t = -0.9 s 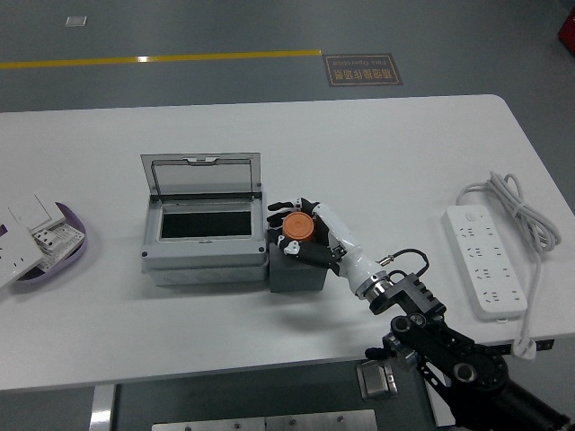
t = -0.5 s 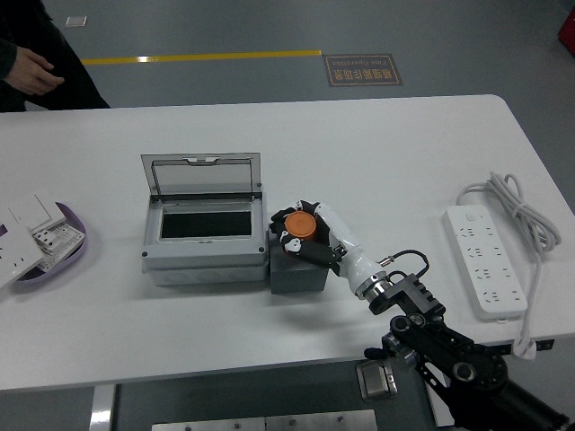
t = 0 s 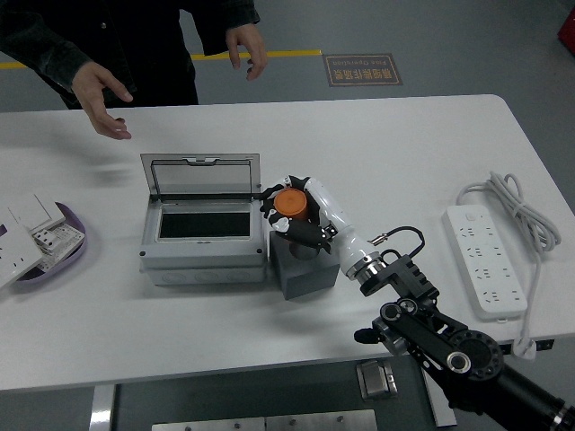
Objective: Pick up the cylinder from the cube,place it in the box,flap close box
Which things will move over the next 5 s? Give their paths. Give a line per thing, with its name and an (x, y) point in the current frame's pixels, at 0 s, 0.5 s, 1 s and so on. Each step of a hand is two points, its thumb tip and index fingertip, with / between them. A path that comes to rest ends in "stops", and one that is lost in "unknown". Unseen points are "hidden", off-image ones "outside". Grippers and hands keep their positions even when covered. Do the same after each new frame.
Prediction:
orange cylinder: (294, 211) (220, 228) (224, 223) (252, 205) (234, 210) (225, 218) (223, 223) (206, 231) (199, 233) stops
transparent box flap: (201, 176) (201, 176) (202, 178) (202, 178) (202, 178) (202, 178) (202, 178) (202, 178) (202, 178) (201, 180) (200, 194)
white and black robot hand: (268, 214)/(261, 197) (187, 235)/(180, 218) (199, 236)/(189, 215) (227, 218)/(220, 199) (208, 222)/(198, 206) (195, 229)/(181, 207) (192, 229)/(182, 202) (163, 208)/(164, 168) (180, 184)/(183, 141) (201, 186)/(202, 147) (202, 207)/(202, 167)
human hand on the left: (130, 99)/(130, 136) (166, 155)/(146, 189) (172, 162)/(150, 197) (174, 160)/(149, 198) (175, 160)/(149, 198) (174, 160)/(149, 198) (175, 160)/(149, 198) (174, 158)/(150, 198) (174, 160)/(149, 198) (176, 163)/(149, 199) (172, 158)/(145, 197)
human hand on the right: (236, 68)/(249, 79) (233, 170)/(267, 199) (238, 163)/(267, 196) (240, 162)/(269, 193) (241, 161)/(269, 192) (241, 162)/(267, 193) (241, 163)/(267, 193) (242, 160)/(269, 194) (242, 161)/(267, 198) (243, 161)/(267, 200) (247, 154)/(268, 190)

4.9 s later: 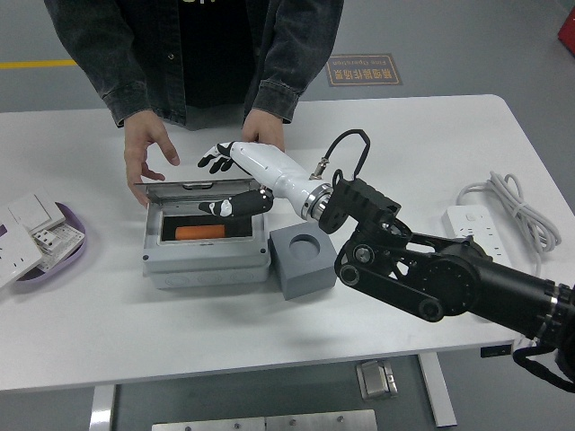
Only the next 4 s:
transparent box flap: (199, 190) (203, 210) (205, 220) stops
white and black robot hand: (199, 207)/(198, 165) (216, 211)/(217, 172) (258, 193)/(261, 159) (329, 158)/(335, 129) (390, 148)/(399, 127) (412, 143)/(421, 126) (425, 140)/(432, 125) (424, 135)/(429, 120) (424, 134)/(429, 120)
human hand on the left: (177, 163)/(149, 203) (152, 138)/(126, 174) (138, 124)/(114, 159) outside outside outside outside outside outside
human hand on the right: (247, 157)/(270, 197) (246, 141)/(260, 165) (246, 133)/(255, 148) outside outside outside outside outside outside

